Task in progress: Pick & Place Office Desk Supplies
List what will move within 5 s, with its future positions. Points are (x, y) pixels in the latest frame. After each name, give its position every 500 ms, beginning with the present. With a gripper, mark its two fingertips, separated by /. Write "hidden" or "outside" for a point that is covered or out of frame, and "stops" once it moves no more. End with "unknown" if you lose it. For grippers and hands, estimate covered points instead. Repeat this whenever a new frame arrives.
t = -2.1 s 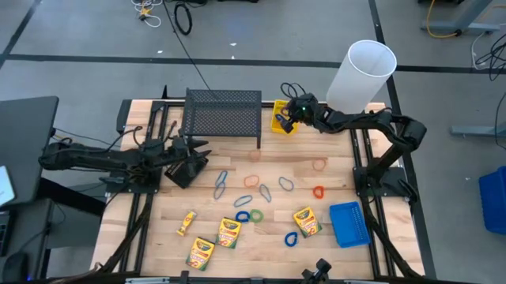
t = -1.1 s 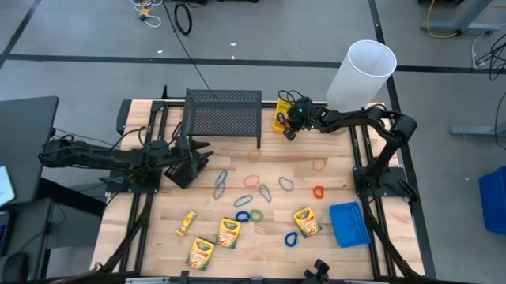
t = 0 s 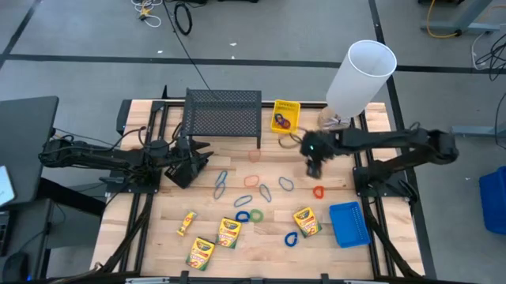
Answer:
red hair tie: (319, 192) (319, 192) (319, 192) (319, 192) (319, 192) hidden hidden hidden (267, 187) (254, 166) (260, 133)
robot's right gripper: (306, 163)/(308, 154) (316, 186)/(318, 177) (318, 187)/(320, 178) (319, 188)/(320, 179) (317, 190)/(317, 181) (318, 192)/(318, 187) (316, 189)/(316, 189) (292, 190)/(292, 189) (266, 182)/(266, 182) (250, 158)/(250, 158) (257, 123)/(257, 123)

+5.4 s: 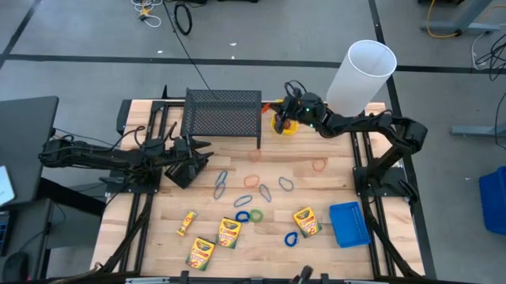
red hair tie: (266, 107) (280, 113) (285, 117) (286, 117) (287, 116) hidden (288, 115) stops
robot's left gripper: (212, 144)/(214, 152) (212, 144)/(214, 152) (212, 144)/(214, 152) (212, 144)/(214, 152) (212, 144)/(214, 153) (216, 156)/(218, 164) (218, 176)/(219, 184) (221, 181)/(223, 189) (225, 178)/(226, 184) (223, 176)/(225, 181) (225, 176)/(226, 178)
robot's right gripper: (269, 104)/(269, 104) (285, 107)/(285, 107) (288, 112)/(289, 112) (288, 113)/(289, 111) (284, 115)/(290, 108) (272, 129)/(276, 120) (252, 150)/(255, 138) (261, 151)/(264, 139) (264, 152)/(268, 141) stops

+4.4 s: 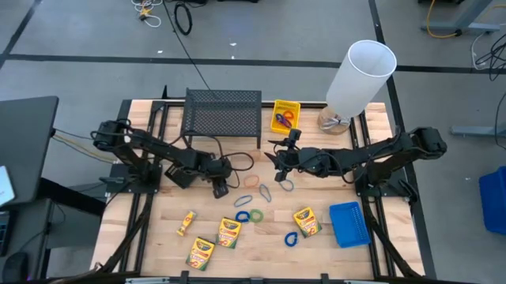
light blue rubber band: hidden hidden hidden hidden hidden (195, 168) (193, 169) hidden hidden hidden (187, 180)
robot's left gripper: (223, 176)/(226, 182) (225, 175)/(227, 179) (226, 177)/(226, 178) (227, 178)/(227, 178) (211, 172)/(211, 172) (194, 170)/(194, 170) (186, 170)/(188, 173) (204, 172)/(209, 182) (219, 177)/(224, 186) (220, 180)/(226, 189) (222, 180)/(227, 188)

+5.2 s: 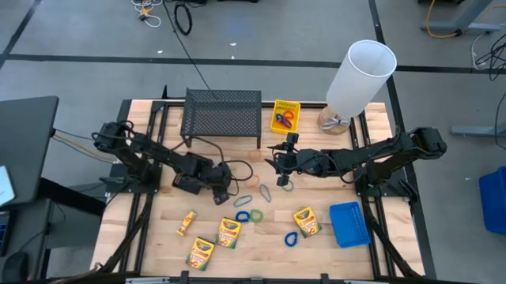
robot's left gripper: (222, 181)/(225, 190) (221, 183)/(224, 192) (223, 184)/(223, 185) (227, 183)/(227, 183) (204, 168)/(204, 168) (188, 166)/(188, 166) (186, 164)/(190, 170) (224, 179)/(228, 188) (236, 184)/(239, 193) (237, 181)/(240, 190) (242, 188)/(243, 197)

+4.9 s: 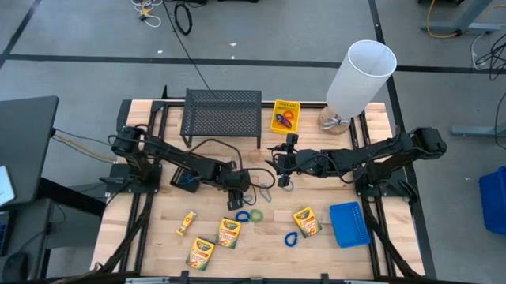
robot's left gripper: (242, 185)/(243, 195) (242, 190)/(243, 199) (241, 193)/(242, 202) (242, 194)/(242, 195) (238, 192)/(238, 192) (220, 179)/(220, 179) (195, 171)/(195, 171) (186, 172)/(187, 173) (188, 166)/(193, 172) (193, 158)/(199, 167) (230, 174)/(233, 185)

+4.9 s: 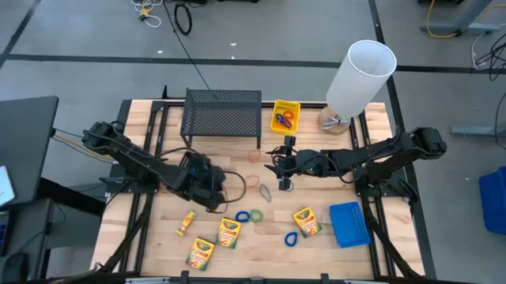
robot's left gripper: (222, 168)/(226, 179) (239, 178)/(240, 189) (246, 175)/(248, 185) (247, 175)/(249, 184) (249, 174)/(250, 182) (251, 173)/(252, 179) (251, 177)/(251, 177) (240, 174)/(240, 174) (217, 164)/(217, 164) (195, 163)/(195, 163) (189, 167)/(190, 168)
robot's right gripper: (264, 165)/(266, 153) (265, 165)/(266, 153) (265, 165)/(267, 153) (261, 160)/(264, 147) (268, 155)/(271, 142) (268, 157)/(272, 144) (269, 158)/(272, 145) stops

